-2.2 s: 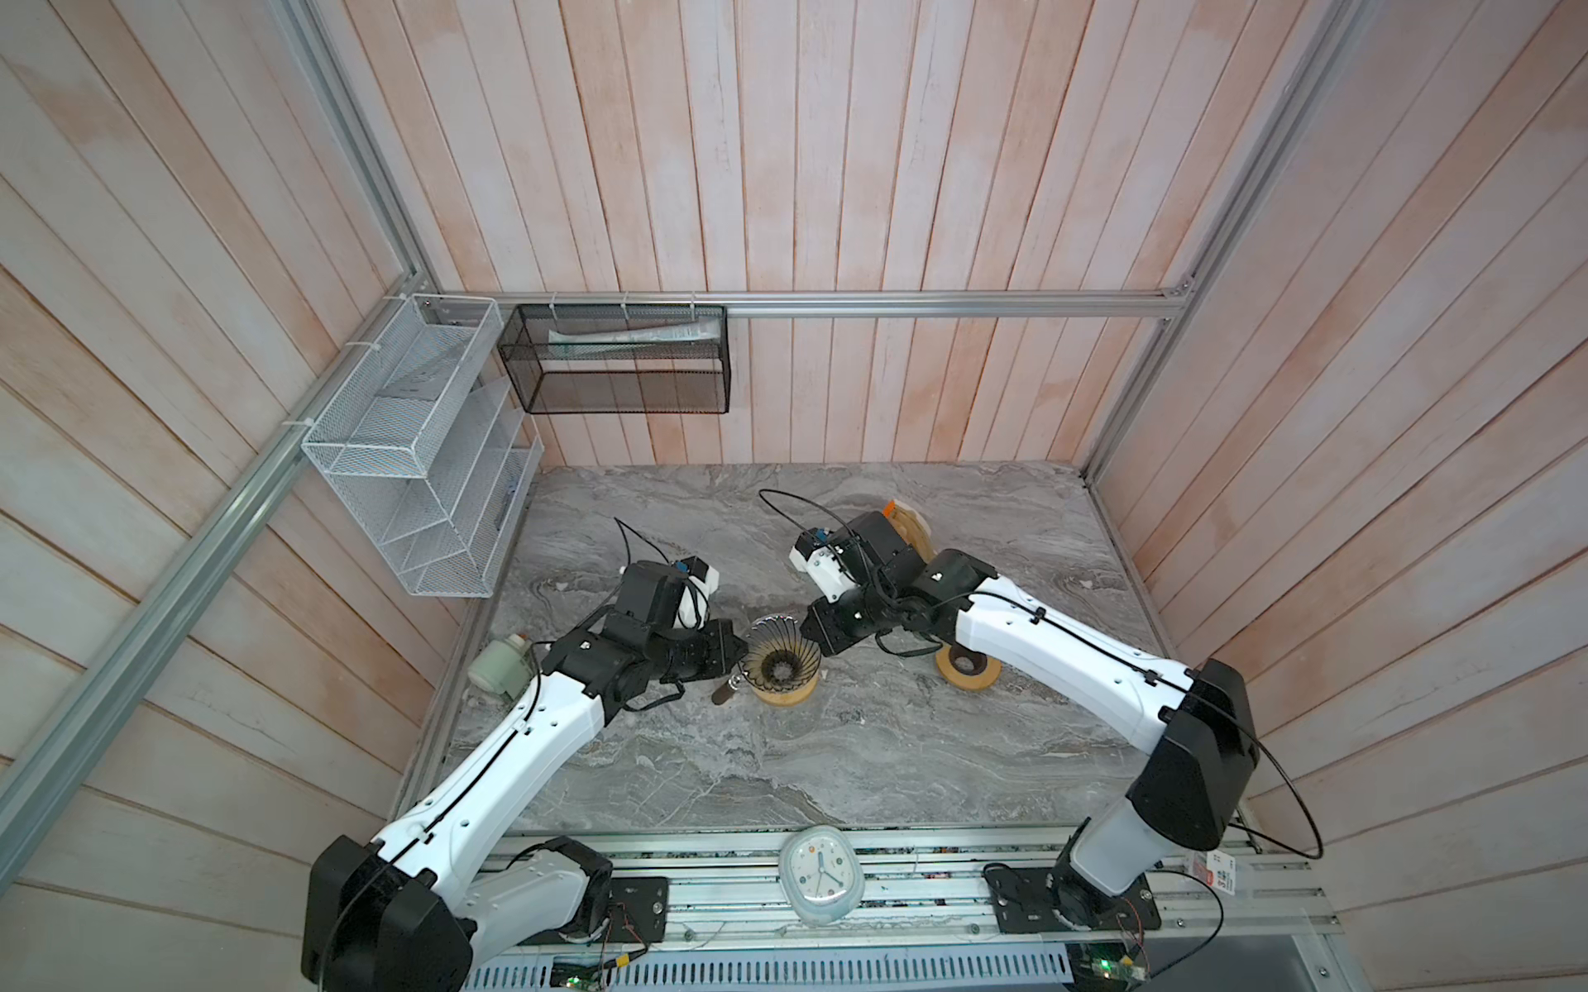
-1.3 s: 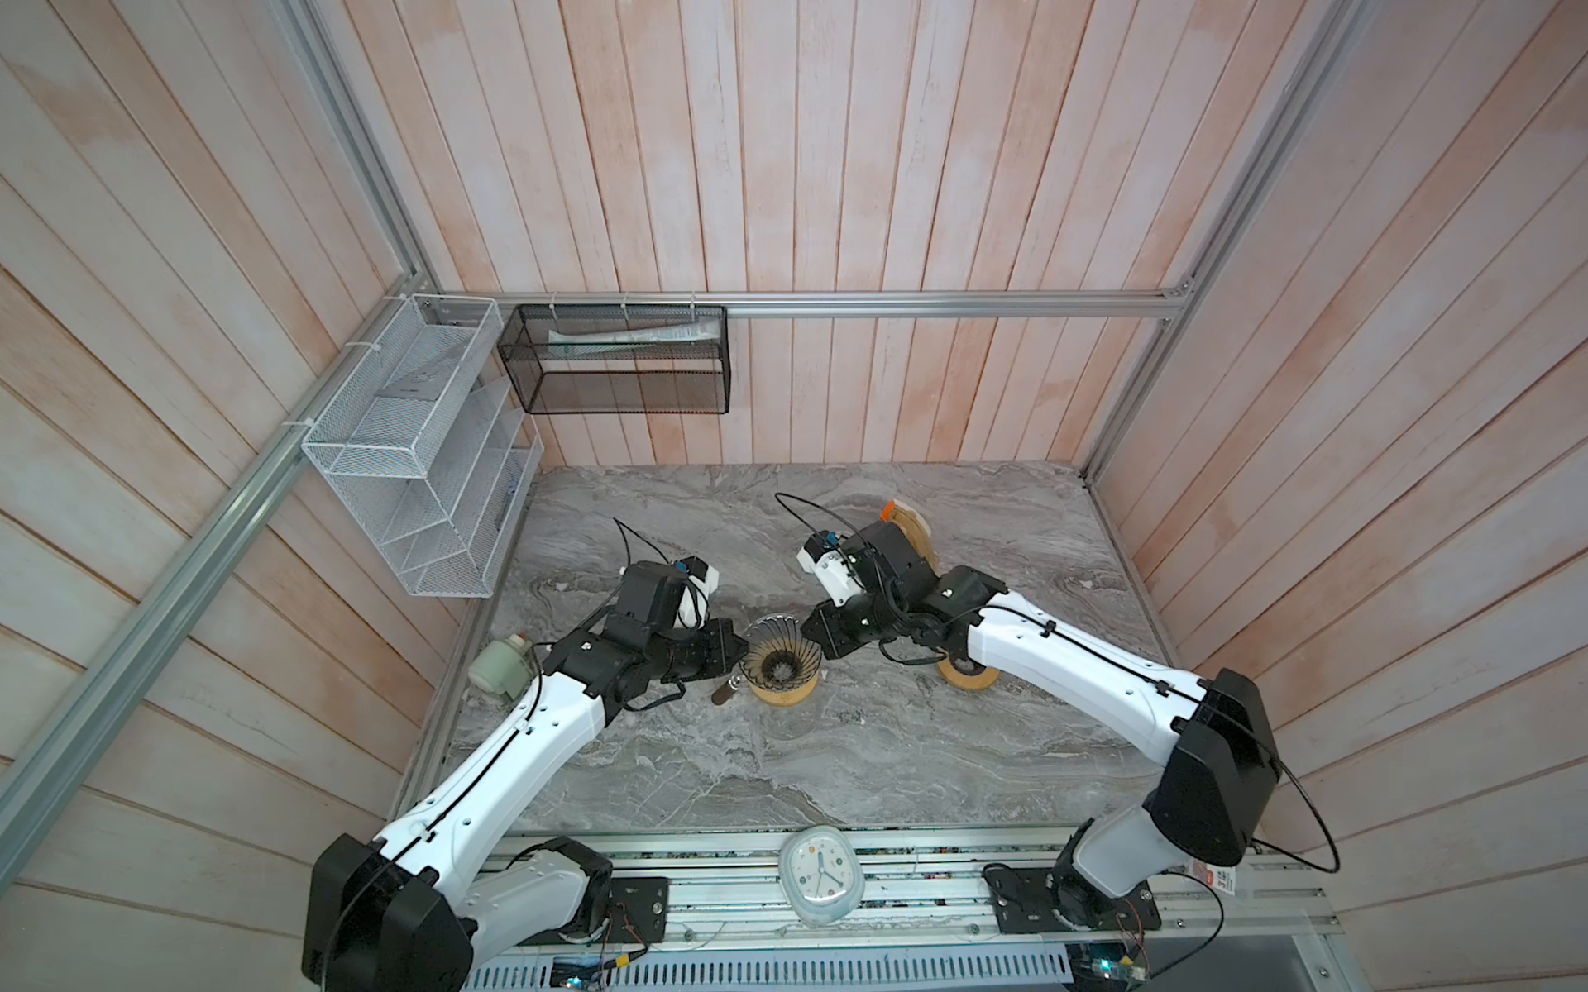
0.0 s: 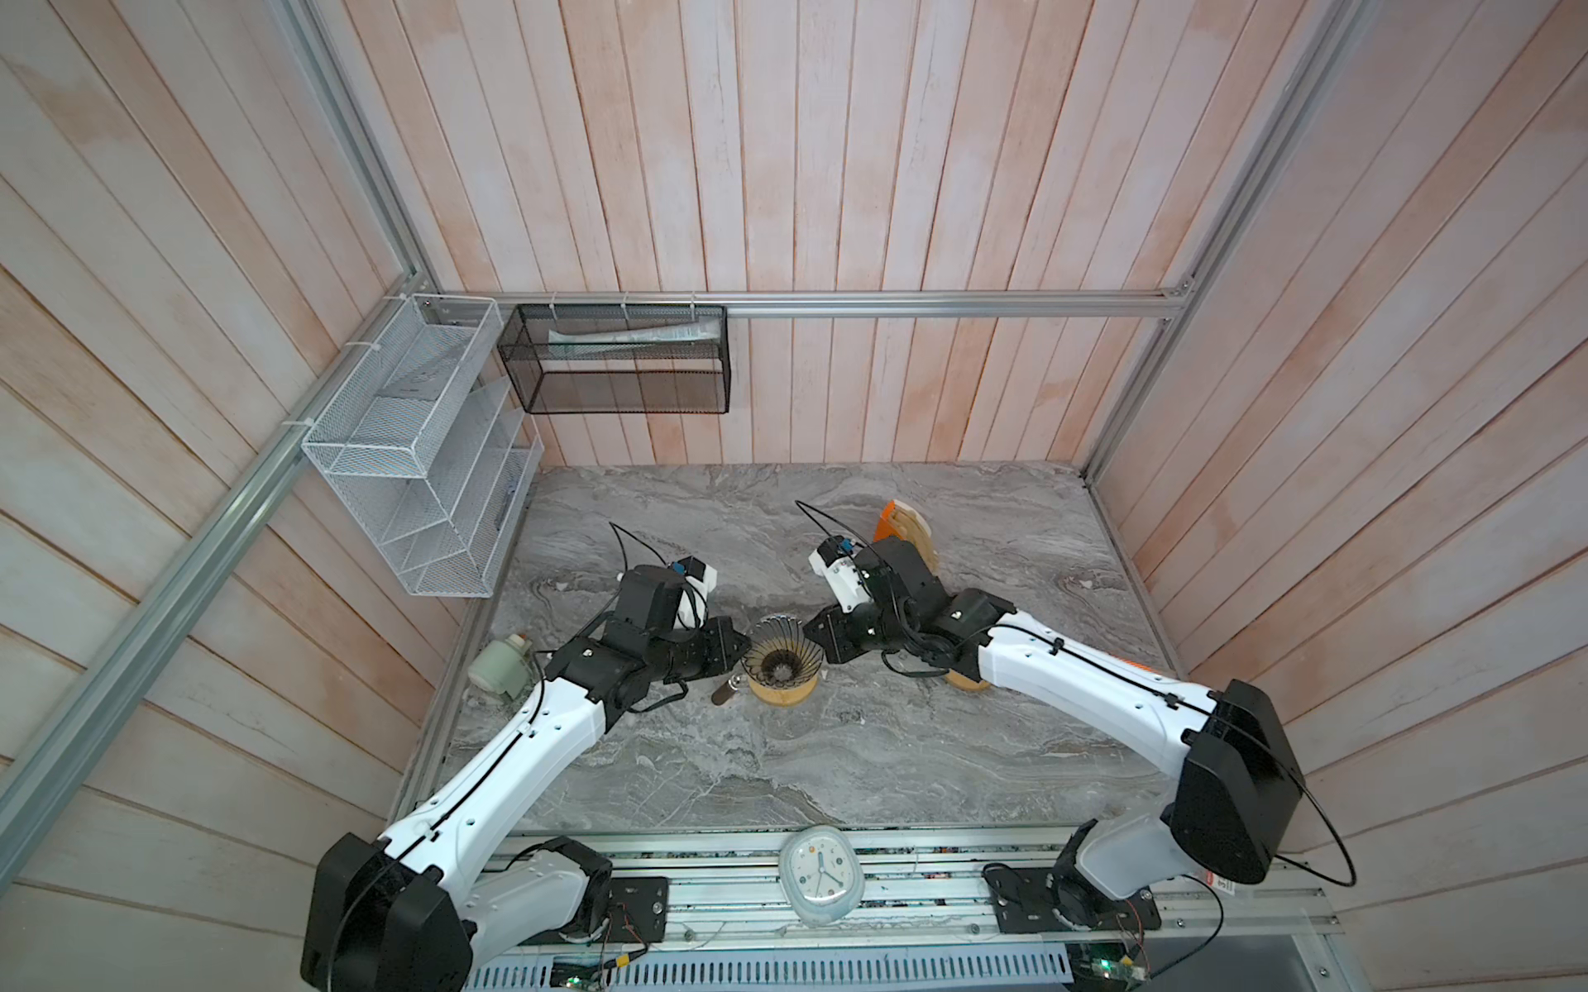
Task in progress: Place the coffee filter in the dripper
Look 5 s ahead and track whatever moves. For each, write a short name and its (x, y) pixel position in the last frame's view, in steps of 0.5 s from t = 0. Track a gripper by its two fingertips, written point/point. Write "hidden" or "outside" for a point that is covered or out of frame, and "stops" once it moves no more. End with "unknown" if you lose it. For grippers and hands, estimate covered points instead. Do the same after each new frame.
left gripper: (752, 647)/(749, 640) (752, 646)/(749, 637) (749, 645)/(747, 637) (745, 645)/(743, 637) (752, 649)/(749, 640) (759, 657)/(757, 648) (756, 660)/(754, 652) (753, 654)/(751, 646) (757, 638)/(755, 628) (759, 616)/(756, 606) (756, 597)/(753, 587)
right gripper: (804, 635)/(801, 625) (804, 632)/(801, 625) (802, 632)/(800, 624) (799, 632)/(797, 622) (797, 640)/(795, 631) (794, 653)/(791, 646) (798, 654)/(795, 646) (813, 641)/(811, 632) (854, 606)/(852, 596) (941, 558)/(939, 546) (919, 543)/(920, 533)

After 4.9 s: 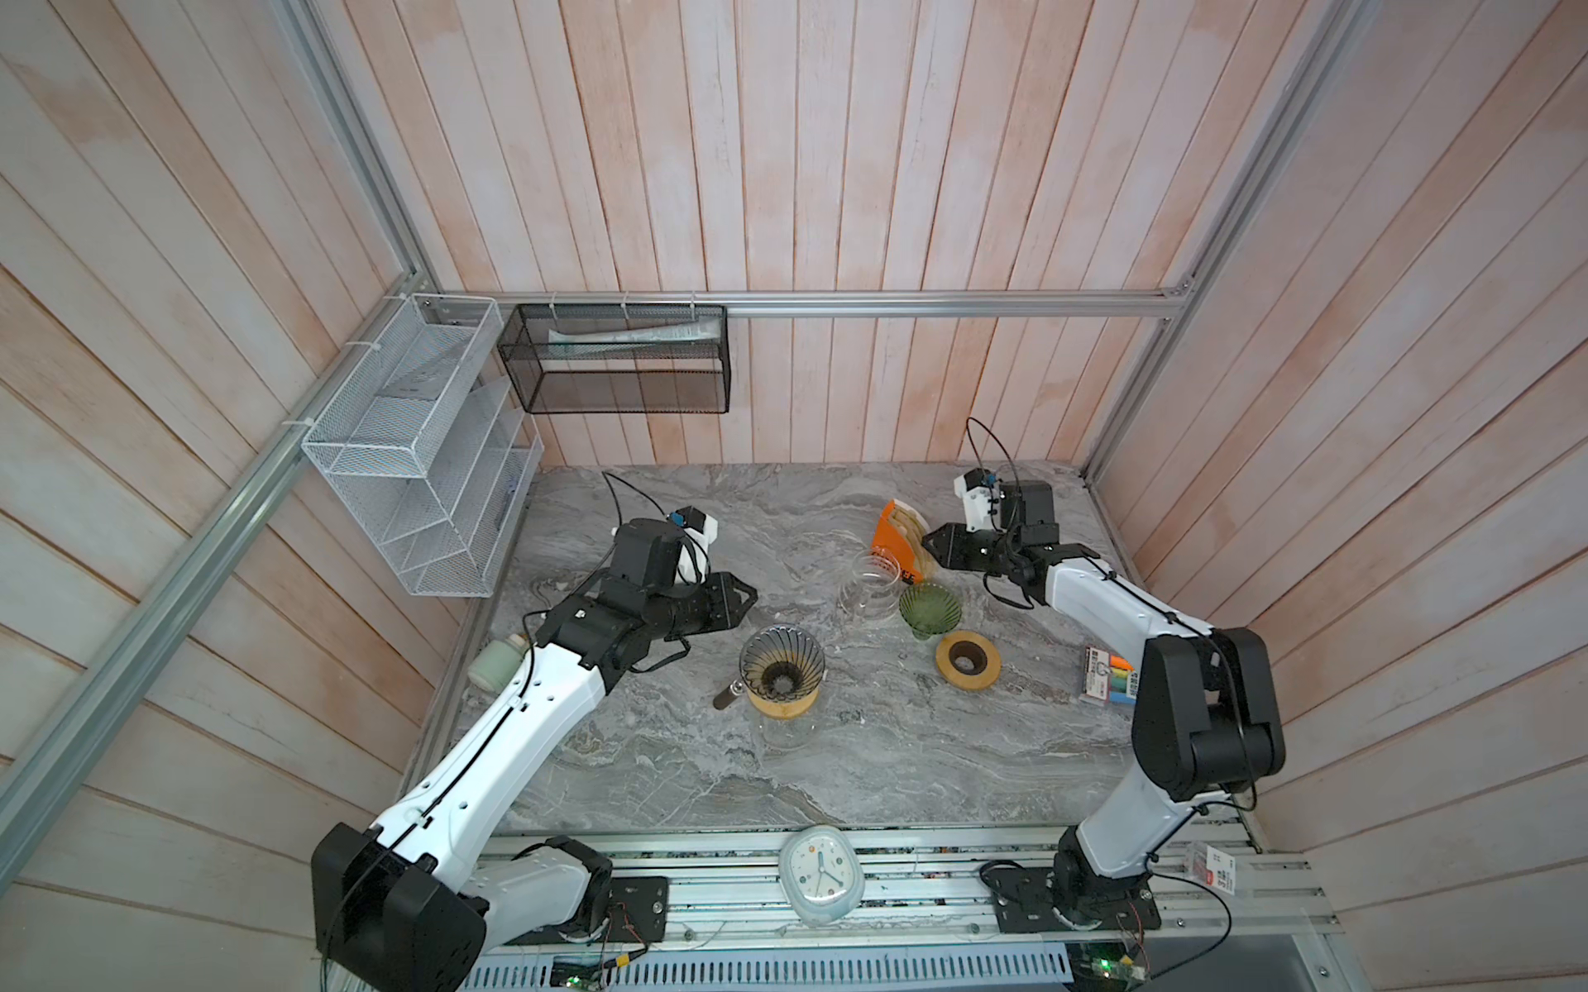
right gripper: (923, 546)/(923, 536) (904, 531)/(906, 521) stops

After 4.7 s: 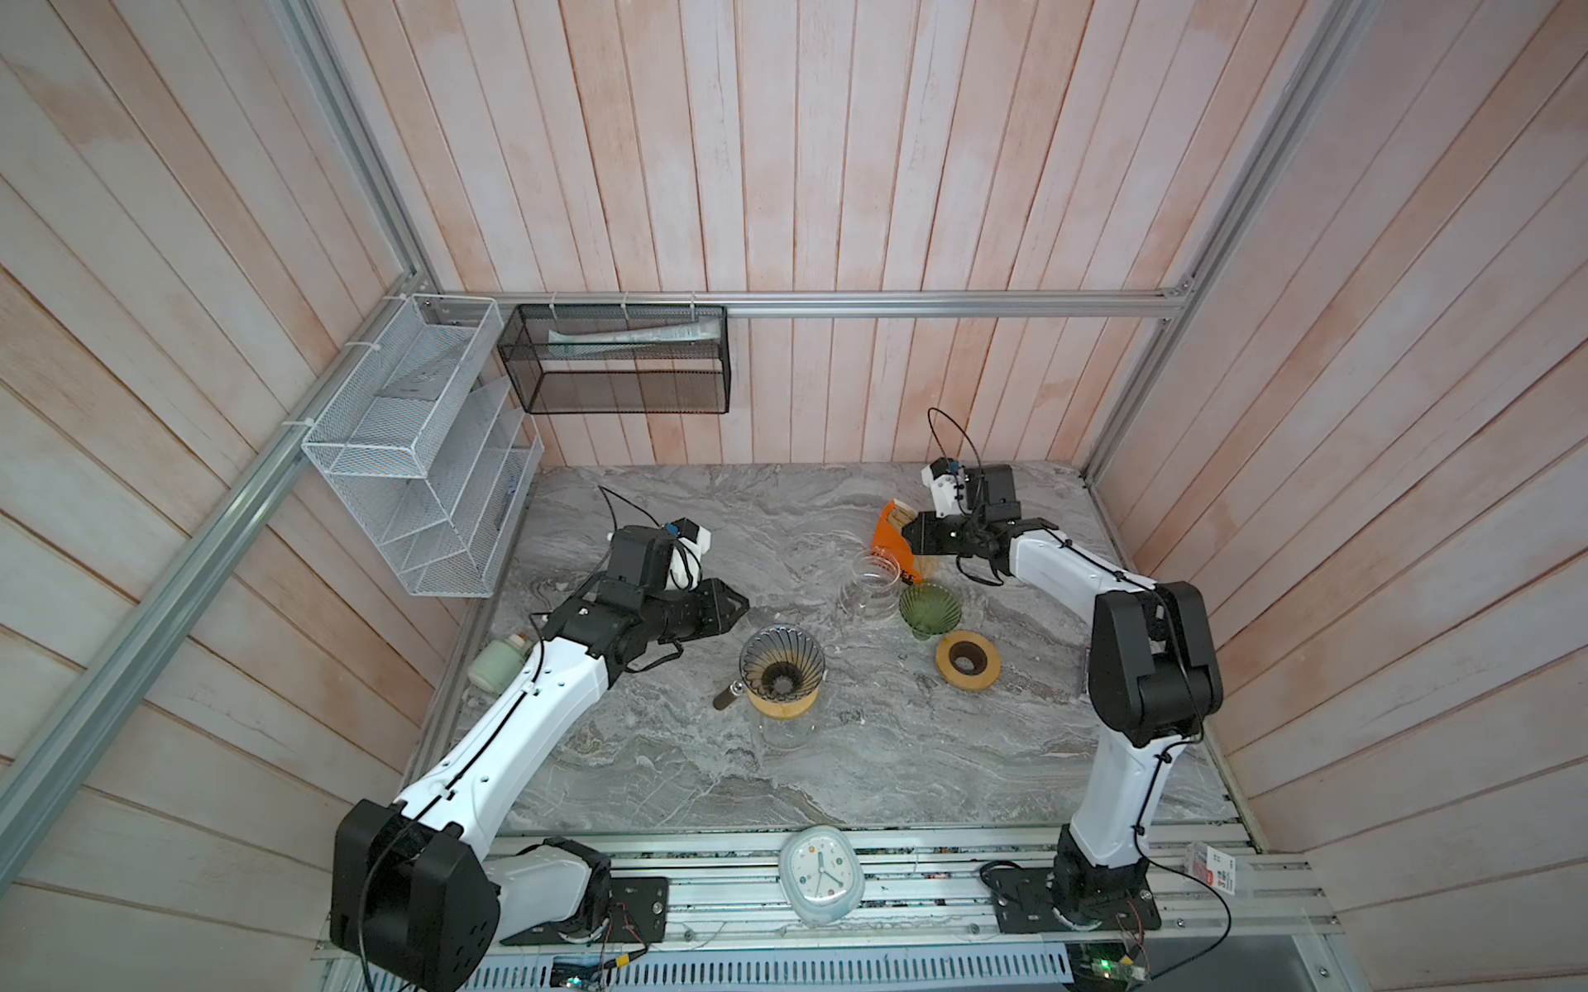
brown paper coffee filter: (911, 533) (912, 533) (913, 533) (916, 532) (919, 528) (913, 521) (883, 538) (839, 599) (808, 658) (792, 661) (782, 658)
left gripper: (749, 605)/(747, 598) (749, 605)/(747, 598) (749, 605)/(747, 598) (749, 605)/(747, 597) (748, 605)/(745, 596) (740, 603)/(738, 593) (724, 599)/(722, 589) (706, 598)/(704, 587) (695, 598)/(693, 586) (699, 602)/(697, 590) (715, 616)/(712, 604)
right gripper: (901, 531)/(901, 526) (903, 529)/(903, 524) (905, 526)/(905, 521) (912, 519)/(912, 514) (919, 512)/(919, 507) (915, 505)/(915, 500) (886, 523)/(886, 518) (841, 584)/(841, 579) (807, 642)/(807, 637) (786, 651)/(786, 645) (777, 641)/(777, 634)

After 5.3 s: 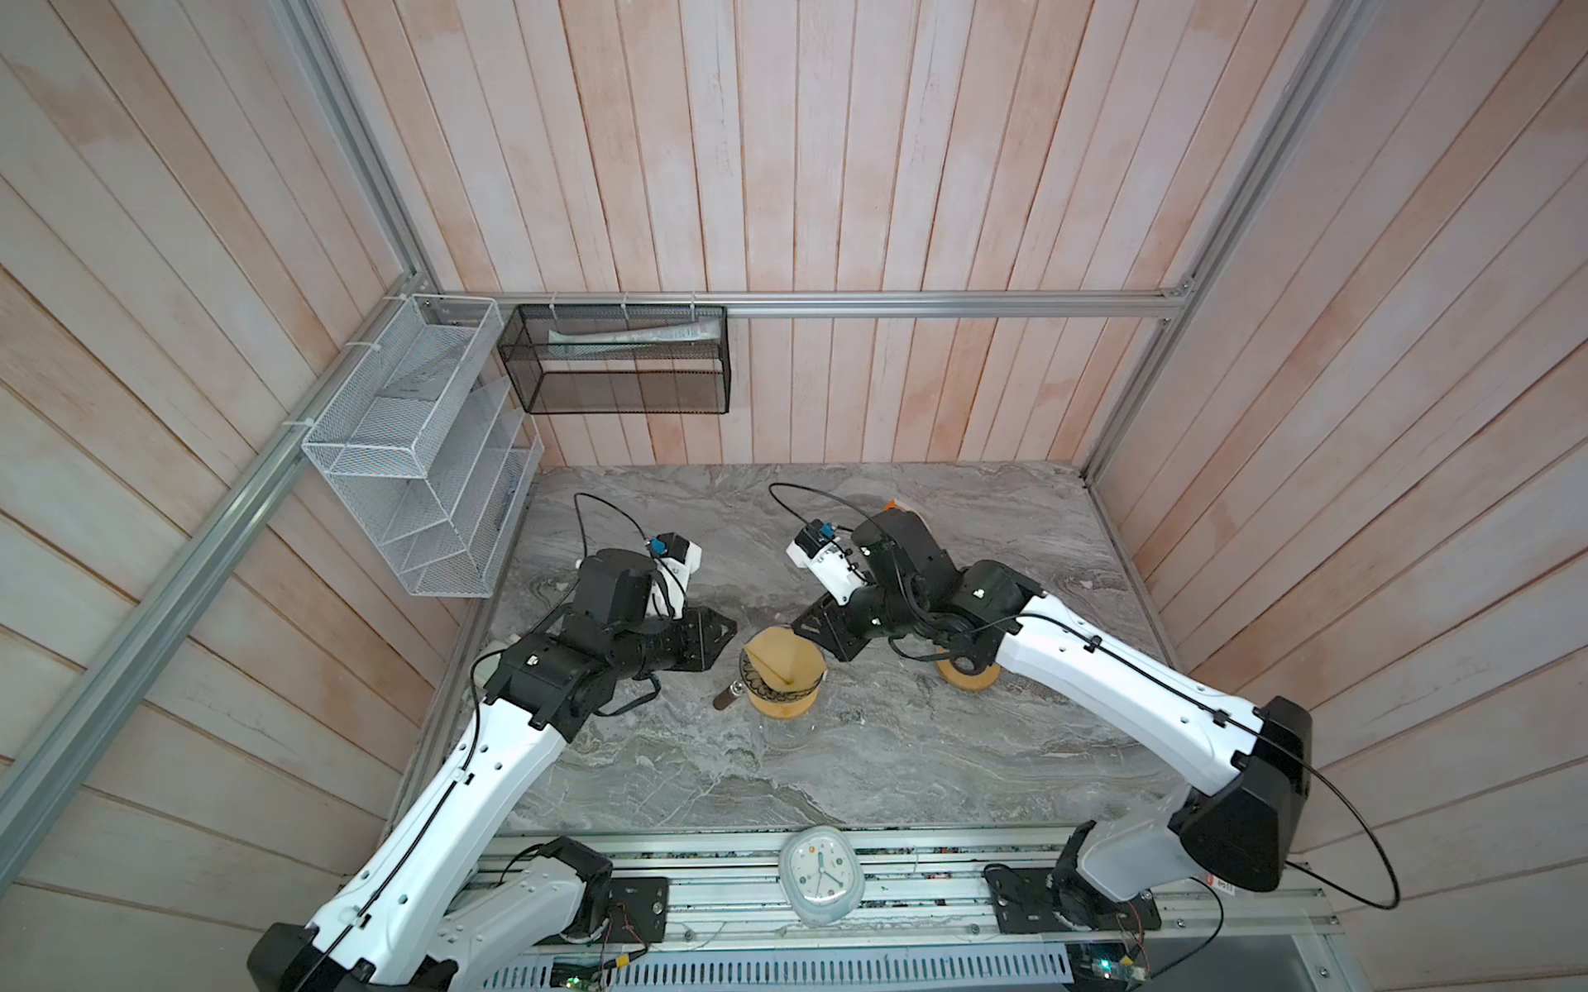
left gripper: (737, 632)/(734, 622) (767, 665)/(764, 655) (764, 667)/(762, 657) (761, 656)/(758, 647) stops

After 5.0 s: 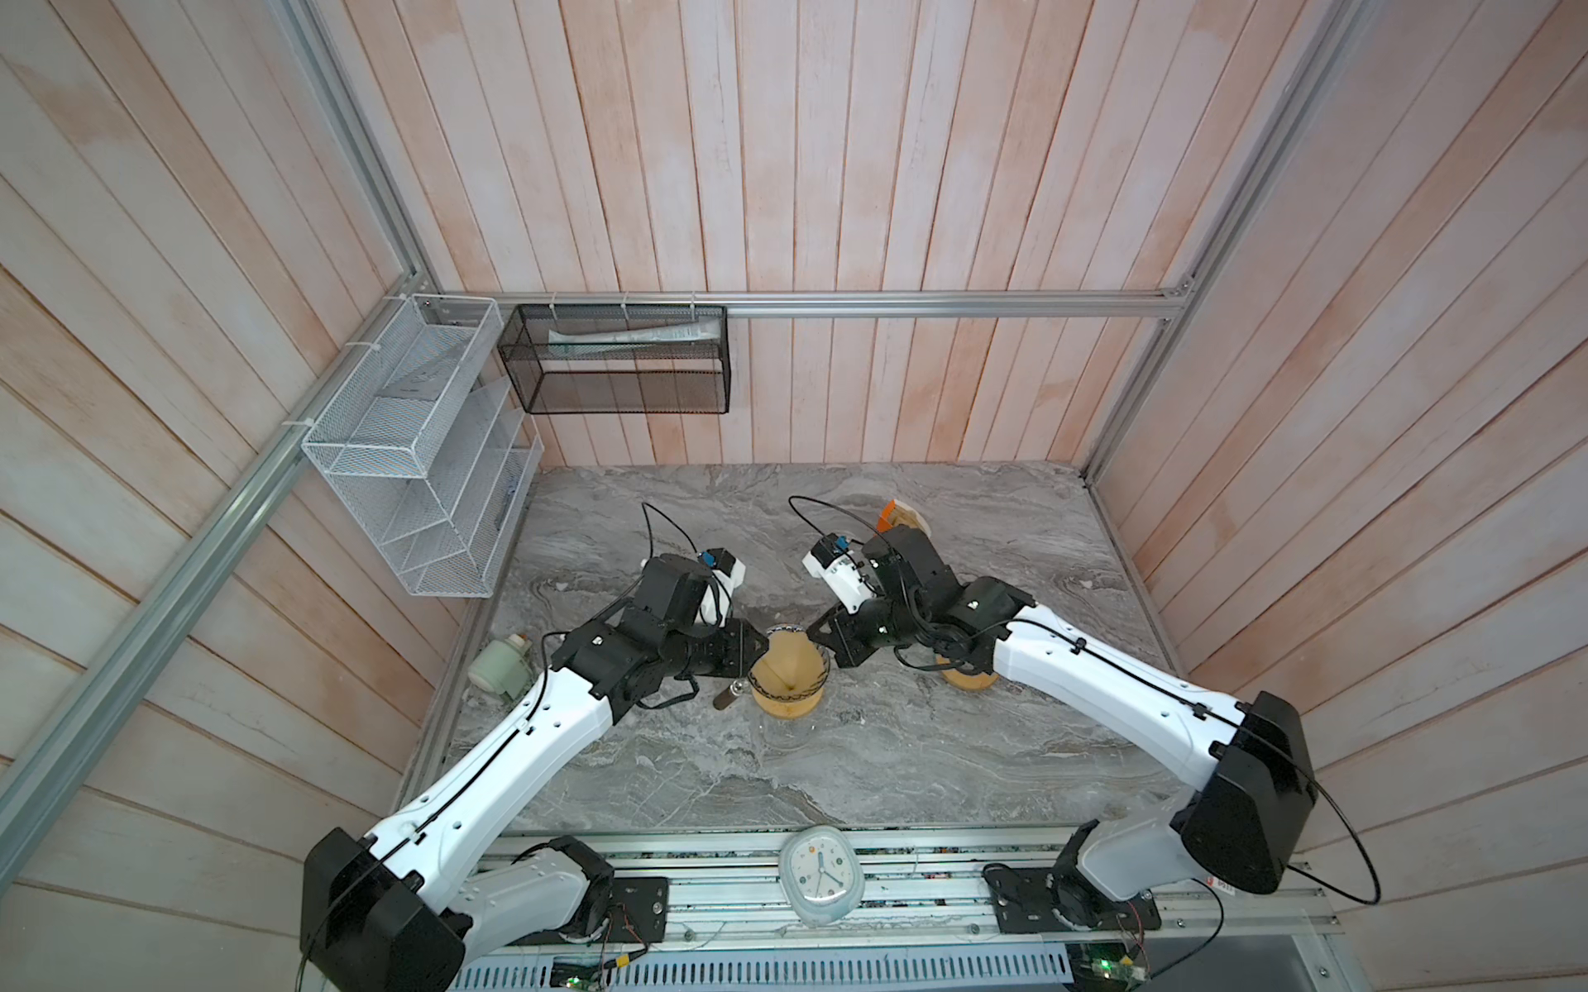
left gripper: (769, 647)/(767, 637) (769, 653)/(767, 644) (769, 654)/(767, 644) (768, 650)/(766, 640) (765, 645)/(763, 635) (760, 601)/(757, 591) (756, 570)/(753, 560) (755, 565)/(751, 555) (750, 561)/(745, 551) (734, 563)/(730, 553) (734, 563)/(729, 553)
right gripper: (806, 637)/(806, 630) (804, 644)/(804, 636) (804, 645)/(804, 637) (804, 643)/(804, 636) (804, 639)/(804, 632) (834, 605)/(834, 596) (852, 589)/(855, 578) stops

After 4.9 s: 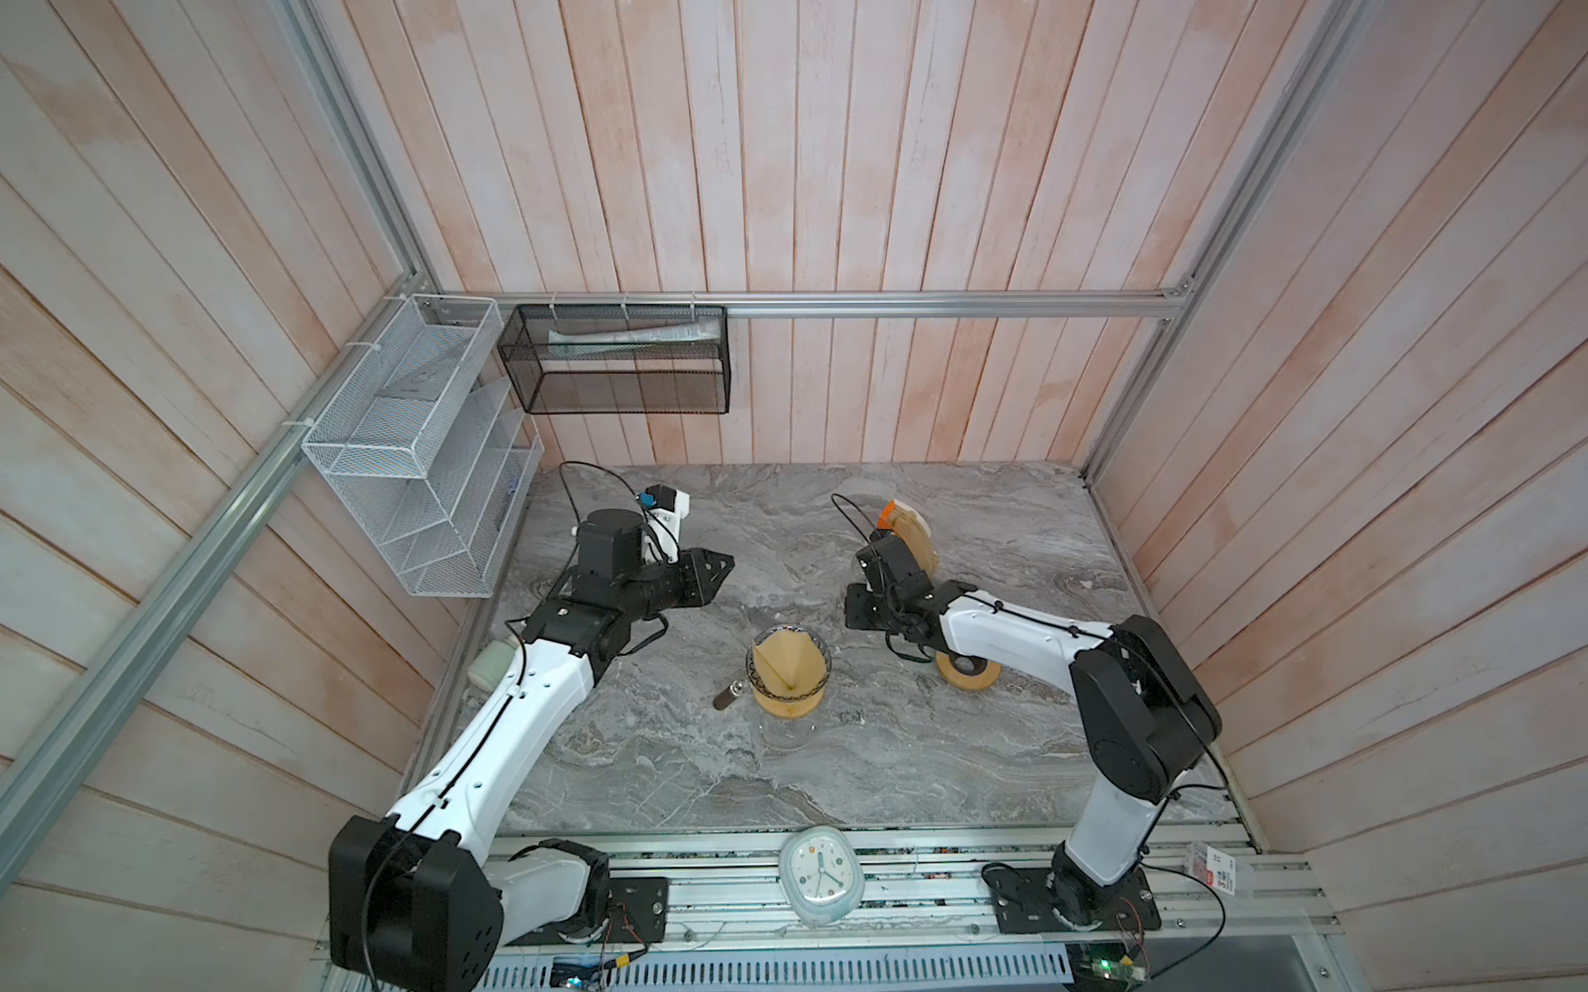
right gripper: (849, 600)/(863, 585) (849, 598)/(859, 588) (849, 612)/(858, 602) (849, 626)/(858, 617) (852, 653)/(861, 643) (858, 697)/(868, 687) (871, 741)/(881, 731) (890, 762)/(900, 752) (895, 768)/(910, 756) (901, 771)/(918, 758) (914, 774)/(931, 760)

